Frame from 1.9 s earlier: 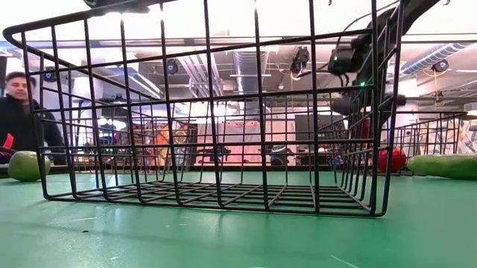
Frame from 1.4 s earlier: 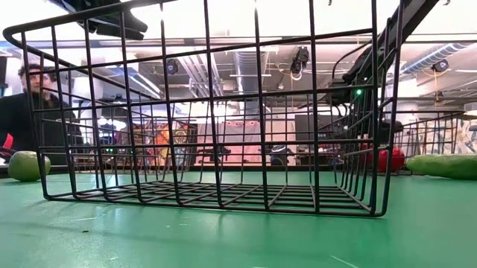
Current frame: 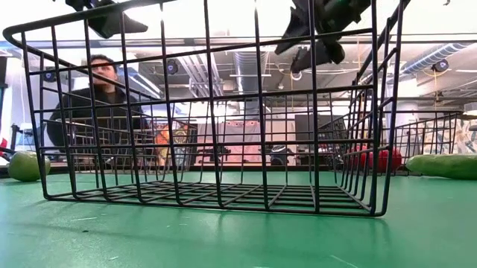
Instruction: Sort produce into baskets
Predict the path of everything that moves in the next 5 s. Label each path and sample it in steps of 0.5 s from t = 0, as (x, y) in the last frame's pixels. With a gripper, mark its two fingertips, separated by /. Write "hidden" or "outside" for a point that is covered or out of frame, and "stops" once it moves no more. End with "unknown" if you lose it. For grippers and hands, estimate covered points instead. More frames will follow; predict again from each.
robot's left gripper: (147, 28)/outside (109, 41)/(97, 5) (40, 74)/(39, 44) outside outside outside outside outside outside outside (177, 37)/(193, 29)
robot's right gripper: (278, 53)/(292, 68) (273, 40)/(287, 55) (269, 36)/(279, 45) (263, 53)/(269, 57) outside/(276, 9) outside outside outside outside outside outside

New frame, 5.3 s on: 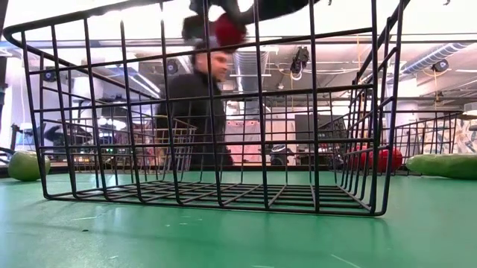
red pomegranate: (230, 31) (256, 63) (257, 97) (254, 132) (246, 160) (233, 160) (226, 159) (223, 159) stops
robot's left gripper: (231, 49)/(246, 31) (264, 74)/(269, 50) (269, 104)/(274, 80) (255, 154)/(268, 143) (250, 170)/(264, 163) (246, 173)/(265, 165) (252, 152)/(270, 143) (227, 76)/(240, 62) (185, 72)/(195, 52) (171, 83)/(178, 64) (172, 83)/(179, 64)
robot's right gripper: (244, 24)/(259, 17) (279, 60)/(291, 51) (280, 71)/(289, 66) (283, 43)/(293, 44) (287, 52)/(296, 51) (293, 59)/(301, 58) (295, 60)/(301, 63) (292, 67)/(297, 73) (244, 89)/(251, 93) (224, 125)/(241, 129) (210, 143)/(230, 148)

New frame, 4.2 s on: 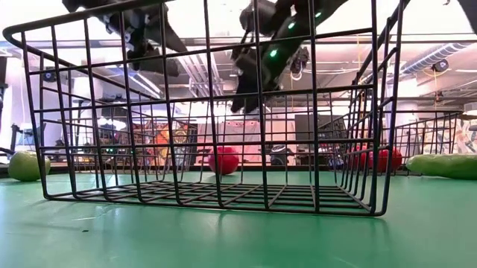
red pomegranate: (224, 160) (222, 160) (220, 160) (219, 159) (218, 159) (219, 160) (220, 160) (219, 160) (223, 160) (233, 146) (306, 92)
robot's left gripper: (179, 74)/(187, 54) (171, 85)/(178, 66) (171, 85)/(179, 65) (171, 85)/(178, 66) (171, 86)/(178, 66) (171, 86)/(178, 67) (171, 86)/(178, 67) (170, 87)/(177, 68) (170, 86)/(177, 67) (169, 77)/(175, 56) (164, 47)/(159, 15)
robot's right gripper: (235, 108)/(245, 110) (217, 134)/(236, 141) (211, 151)/(231, 155) (203, 150)/(222, 154) (200, 140)/(219, 145) (203, 133)/(221, 138) (206, 130)/(224, 136) (216, 138)/(228, 143) (216, 155)/(226, 154) (222, 152)/(230, 152) (300, 82)/(307, 75)

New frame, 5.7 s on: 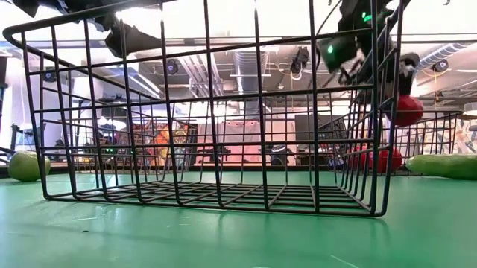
red pomegranate: (405, 111) (406, 128) (412, 144) (417, 156) (420, 156) (422, 156) (418, 156) (391, 157) (353, 157) stops
red tomato: (387, 159) (387, 159) (386, 159) (385, 159) (387, 159) (388, 159) (385, 159) (378, 159) (373, 159) (368, 159) (368, 159)
robot's left gripper: (165, 43)/(159, 9) (164, 48)/(159, 15) (165, 48)/(159, 15) (165, 48)/(159, 15) (164, 48)/(159, 15) (164, 49)/(159, 16) (164, 50)/(159, 17) (164, 49)/(159, 17) (164, 50)/(158, 17) (163, 51)/(158, 19) (103, 91)/(107, 67)
robot's right gripper: (396, 114)/(405, 102) (393, 131)/(408, 121) (401, 147)/(413, 133) (400, 146)/(413, 130) (400, 135)/(411, 121) (412, 132)/(415, 130) (428, 135)/(428, 135) (403, 140)/(403, 140) (370, 141)/(370, 141) (331, 93)/(331, 93) (320, 41)/(320, 41)

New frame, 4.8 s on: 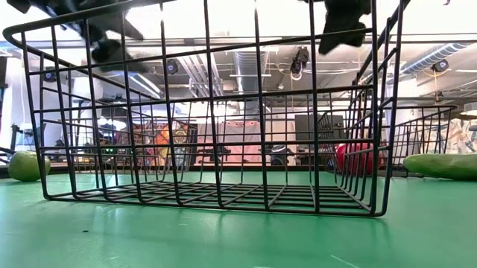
green lime: (28, 166) (28, 166) (28, 166) (24, 167) (46, 130) (106, 39) (164, 73) (199, 113) (204, 146) (213, 166) (210, 167)
robot's left gripper: (148, 69)/(144, 39) (47, 118)/(63, 96) (37, 148)/(54, 147) (17, 168)/(26, 180) (23, 167)/(24, 173) (111, 59)/(116, 49) (179, 82)/(180, 73) (203, 130)/(206, 123) (205, 156)/(218, 149) (213, 138)/(241, 122) outside
robot's right gripper: (322, 53)/(322, 53) (311, 54)/(311, 54) (306, 72)/(306, 72) (301, 71)/(301, 71) (301, 71)/(301, 71) (300, 74)/(300, 74) (336, 79)/(336, 79) (392, 74)/(392, 74) outside outside outside

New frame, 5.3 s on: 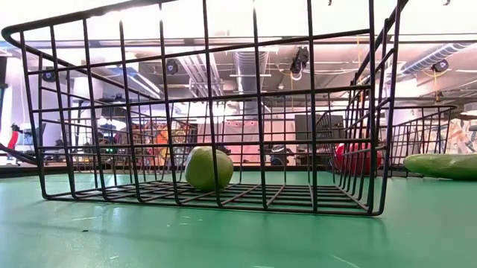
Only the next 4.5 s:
green lime: (209, 168) (209, 168) (209, 168) (209, 168) (209, 168) (209, 168) (209, 168) (209, 168) (209, 168) (205, 158)
pale green fruit: hidden hidden hidden hidden hidden hidden hidden (241, 25) (254, 102) (263, 150)
black wire basket: (211, 113) (211, 113) (211, 113) (211, 113) (211, 113) (211, 113) (211, 113) (211, 113) (212, 112) (213, 99)
robot's right gripper: outside outside outside outside outside outside outside outside/(267, 5) (251, 101)/(256, 109) (269, 129)/(274, 133)

